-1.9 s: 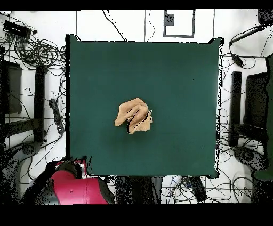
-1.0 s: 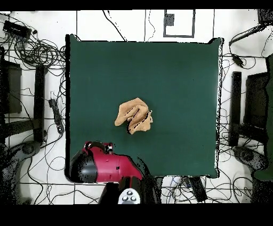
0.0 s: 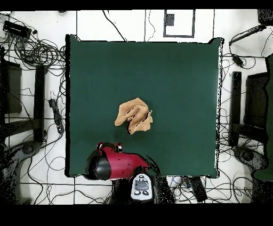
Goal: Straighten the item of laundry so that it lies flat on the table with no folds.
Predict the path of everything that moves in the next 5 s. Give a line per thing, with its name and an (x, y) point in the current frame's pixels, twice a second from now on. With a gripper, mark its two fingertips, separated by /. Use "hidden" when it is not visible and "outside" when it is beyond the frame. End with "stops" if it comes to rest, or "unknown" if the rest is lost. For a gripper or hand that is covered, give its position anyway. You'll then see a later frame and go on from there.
gripper: (110, 143)/(118, 143) (120, 143)/(129, 145) (132, 142)/(141, 144) (130, 141)/(140, 142) (119, 139)/(128, 140) (117, 143)/(125, 143) (121, 150)/(129, 150) (122, 149)/(130, 148) stops

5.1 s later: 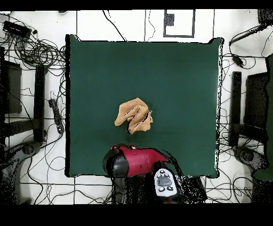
gripper: (123, 147)/(131, 147) (126, 144)/(135, 144) (129, 144)/(138, 144) (129, 142)/(138, 142) (128, 140)/(137, 141) (126, 143)/(135, 143) (128, 143)/(137, 143) (136, 138)/(145, 139) (135, 135)/(145, 136) (129, 133)/(139, 133) (127, 134)/(135, 134)

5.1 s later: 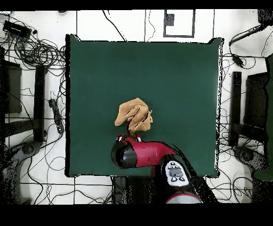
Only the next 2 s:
gripper: (127, 135)/(135, 135) (127, 138)/(135, 138) (128, 140)/(137, 142) (129, 138)/(139, 140) (131, 133)/(140, 135)

